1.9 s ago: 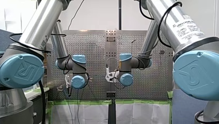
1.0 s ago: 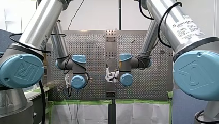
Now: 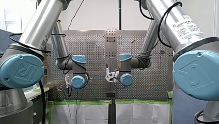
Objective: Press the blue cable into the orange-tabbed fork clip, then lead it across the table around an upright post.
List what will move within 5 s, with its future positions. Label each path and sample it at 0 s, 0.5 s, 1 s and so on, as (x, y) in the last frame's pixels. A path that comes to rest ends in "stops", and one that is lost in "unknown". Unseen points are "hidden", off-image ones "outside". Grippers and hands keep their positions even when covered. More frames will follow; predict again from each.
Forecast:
robot's left gripper: (86, 76) (86, 76) (86, 76) (86, 76) (86, 76) (86, 76) (86, 81) (86, 83) (86, 83) (88, 80) (92, 72)
robot's right gripper: (117, 73) (117, 73) (117, 73) (117, 73) (117, 73) (117, 73) (117, 73) (117, 73) (116, 82) (116, 81) (114, 70)

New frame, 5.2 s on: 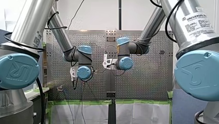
blue cable: (82, 91) (79, 91) (77, 94) (77, 96) (75, 98) (75, 98) stops
robot's left gripper: (90, 69) (84, 71) (82, 73) (78, 77) (77, 84) (77, 84) (77, 88) (78, 86) (77, 85) (78, 84) (79, 82)
robot's right gripper: (113, 65) (112, 62) (111, 69) (110, 73) (108, 81) (108, 87) (109, 86) (109, 86) (109, 87) (109, 85) (112, 83)

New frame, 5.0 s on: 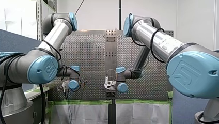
robot's left gripper: (79, 82) (77, 83) (77, 84) (75, 88) (76, 91) (79, 87) (75, 89) (75, 83) (79, 80) (79, 83) (81, 85)

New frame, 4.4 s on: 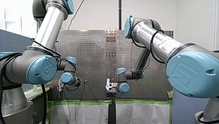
robot's left gripper: (78, 83) (81, 85) (82, 85) (83, 85) (81, 86) (80, 86) (85, 86) (88, 82) (90, 84) (91, 83) (91, 85)

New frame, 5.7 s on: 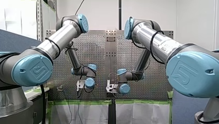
blue cable: (80, 97) (80, 96) (79, 96) (79, 96) (82, 92) (84, 88) (86, 83) (88, 78) (90, 74) (92, 73) (93, 71)
robot's left gripper: (92, 85) (93, 85) (91, 85) (92, 84) (99, 75) (101, 64) (102, 56) (102, 52) (102, 45) (104, 40) (107, 34)
robot's right gripper: (114, 88) (116, 88) (117, 88) (118, 86) (119, 77) (119, 65) (120, 53) (121, 40) (122, 36) (126, 33) (132, 29)

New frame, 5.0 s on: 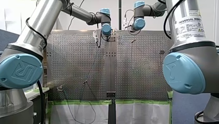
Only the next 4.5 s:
blue cable: (93, 71) (94, 71) (96, 70) (96, 70) (97, 70) (98, 71) (98, 72) (98, 72) (99, 72) (101, 71)
robot's left gripper: (107, 34) (113, 35) (116, 34) (120, 35) (122, 35) (123, 41) (122, 44) (122, 45) (123, 48) (122, 48)
robot's right gripper: (132, 29) (143, 27) (146, 29) (149, 30) (152, 33) (154, 36) (152, 42) (147, 47) (147, 56) (149, 67)

